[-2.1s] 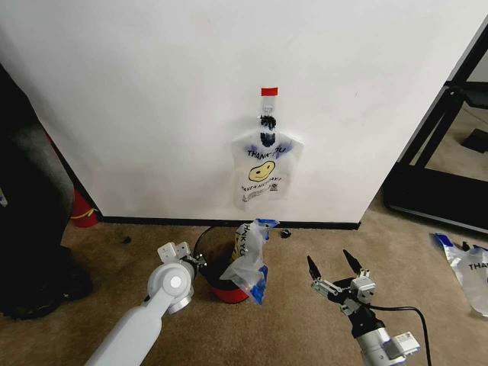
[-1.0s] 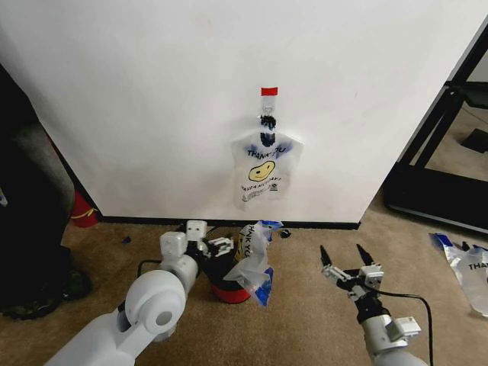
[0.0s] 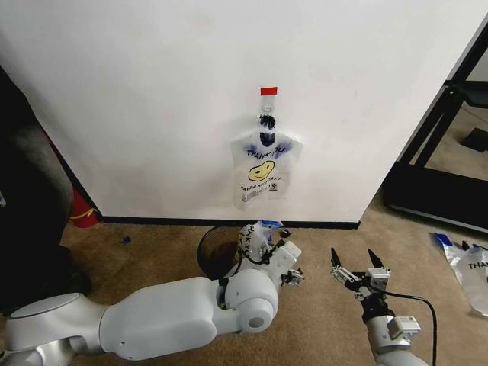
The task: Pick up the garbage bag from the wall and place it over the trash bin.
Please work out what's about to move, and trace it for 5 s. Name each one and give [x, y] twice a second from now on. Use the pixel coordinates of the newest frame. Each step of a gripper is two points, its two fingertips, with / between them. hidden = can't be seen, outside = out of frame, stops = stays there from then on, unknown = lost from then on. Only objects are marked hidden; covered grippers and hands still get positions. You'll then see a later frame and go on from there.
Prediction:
robot's left gripper: [274, 248]/[299, 270] [257, 260]/[281, 280] [259, 264]/[275, 277] [263, 267]/[266, 269] [254, 263]/[254, 263] [265, 265]/[265, 265] [260, 261]/[260, 261] [258, 257]/[258, 257] [255, 255]/[255, 255] [250, 253]/[250, 253] [246, 253]/[246, 253]
robot's right gripper: [366, 250]/[334, 250] [365, 248]/[333, 248] [364, 246]/[333, 246] [360, 247]/[329, 248] [325, 250]/[298, 252] [308, 257]/[283, 261] [294, 255]/[270, 259] [286, 255]/[263, 261] [282, 250]/[258, 255] [278, 249]/[254, 253] [267, 246]/[248, 250]

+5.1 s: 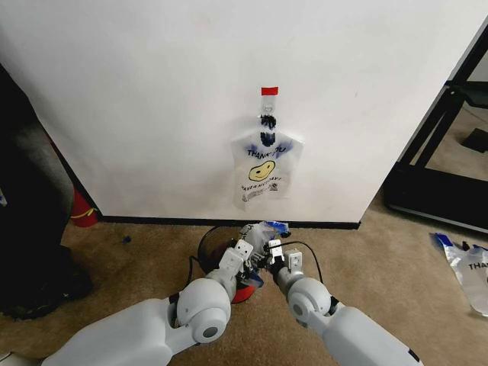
translucent smiley plastic bag with blue handles: [256, 252] [250, 253] [255, 254] [262, 253] [265, 253] [268, 255] [269, 255] [269, 255] [269, 255] [268, 255] [262, 251]
red trash bin with black rim: [232, 264] [230, 264] [240, 264] [253, 260] [256, 261] [259, 263] stops
robot's left gripper: [246, 254]/[246, 254] [244, 253]/[245, 253] [242, 251]/[242, 251] [227, 257]/[227, 257] [229, 228]/[244, 239] [282, 215]/[298, 247] [279, 211]/[286, 239] [275, 215]/[280, 238] [275, 227]/[276, 234] [274, 226]/[274, 226] [254, 210]/[254, 210]
robot's right gripper: [265, 246]/[248, 249] [258, 251]/[254, 252] [262, 248]/[262, 248] [280, 248]/[280, 248] [283, 249]/[283, 249] [286, 252]/[286, 252] stops

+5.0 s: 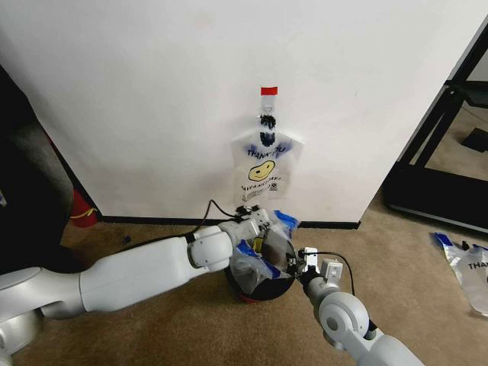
translucent smiley plastic bag with blue handles: [262, 251] [258, 255] [255, 257] [253, 257] [257, 255] [259, 257] [260, 258] [259, 257] [261, 255] [264, 251] [268, 251]
red trash bin with black rim: [260, 265] [261, 265] [268, 262] [270, 262] [271, 260] [272, 262] [271, 262] [271, 261] [272, 259] [274, 255] [274, 252]
robot's left gripper: [254, 210]/[254, 210] [232, 223]/[232, 223] [216, 244]/[216, 244] [214, 252]/[215, 252] [218, 223]/[227, 230] [241, 232]/[262, 256] [253, 240]/[272, 263] [252, 257]/[260, 268] [253, 263]/[254, 263] [251, 265]/[251, 265] [247, 284]/[247, 284]
robot's right gripper: [287, 254]/[287, 254] [290, 255]/[290, 255] [294, 254]/[294, 254] [297, 253]/[297, 253] [299, 254]/[299, 254] [301, 255]/[301, 254] [299, 255]/[299, 255] [298, 254]/[298, 254] [299, 254]/[299, 254] [303, 253]/[303, 253] [303, 249]/[303, 249]

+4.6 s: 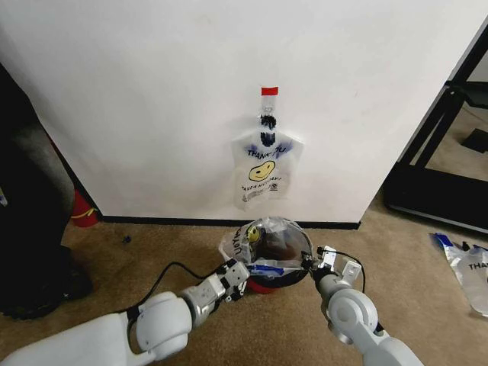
translucent smiley plastic bag with blue handles: [265, 250] [269, 252] [269, 255] [266, 256] [267, 255] [273, 251] [279, 245] [284, 244] stops
red trash bin with black rim: [274, 255] [274, 252] [270, 253] [265, 254] [265, 254] [271, 248] [278, 242] [283, 241] stops
robot's left gripper: [250, 268]/[250, 268] [247, 292]/[247, 292] [256, 297]/[256, 297] [263, 305]/[263, 305] [268, 299]/[268, 299] [257, 293]/[264, 302] [241, 286]/[264, 308] [241, 273]/[268, 273] [256, 284]/[269, 287] [265, 285]/[268, 286] [265, 285]/[265, 285]
robot's right gripper: [303, 252]/[303, 252] [303, 249]/[303, 249] [298, 252]/[298, 252] [297, 252]/[297, 252] [294, 253]/[294, 253] [301, 250]/[301, 250] [307, 249]/[307, 249] [312, 249]/[312, 249] stops

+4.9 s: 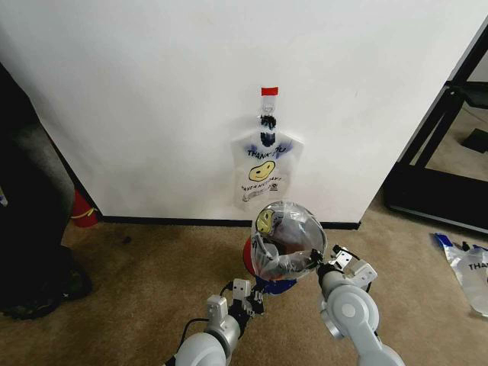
translucent smiley plastic bag with blue handles: [287, 246] [285, 245] [286, 244] [285, 242] [285, 241] [286, 245] [287, 250] [287, 255] [285, 256] [281, 256] [278, 255]
red trash bin with black rim: [285, 242] [284, 242] [284, 240] [281, 239] [281, 239] [283, 241] [284, 246] [285, 250] [283, 251] [280, 250] [278, 250]
robot's left gripper: [265, 285]/[265, 285] [263, 283]/[264, 283] [256, 286]/[256, 286] [283, 284]/[283, 284] [281, 281]/[281, 281] [254, 290]/[266, 296] [243, 242]/[261, 248] [281, 252]/[281, 253] [293, 251]/[293, 251] [282, 249]/[282, 249] [280, 250]/[280, 250]

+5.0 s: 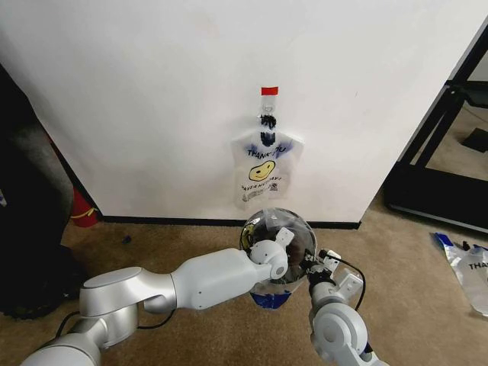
translucent smiley plastic bag with blue handles: [278, 255] [279, 254] [281, 252] [274, 254] [267, 256] [260, 256] [254, 255] [253, 255] [253, 253] [251, 248] [251, 245]
red trash bin with black rim: [278, 250] [279, 249] [281, 248] [273, 251] [266, 254] [259, 255] [254, 254] [253, 254] [253, 253] [253, 250] [253, 248]
robot's left gripper: [280, 250]/[280, 250] [280, 253]/[280, 253] [295, 225]/[295, 225] [215, 207]/[215, 207] [203, 235]/[203, 235] [205, 238]/[211, 238] [190, 242]/[212, 240] [188, 254]/[218, 252] [189, 259]/[219, 257] [191, 263]/[221, 262] [189, 267]/[219, 266]
robot's right gripper: [307, 250]/[307, 250] [308, 250]/[308, 250] [309, 251]/[309, 250] [293, 255]/[293, 255] [284, 251]/[284, 251] [290, 252]/[285, 250] [296, 239]/[279, 233] [293, 227]/[271, 223] [284, 228]/[270, 227] [279, 229]/[278, 229] [279, 227]/[279, 227]

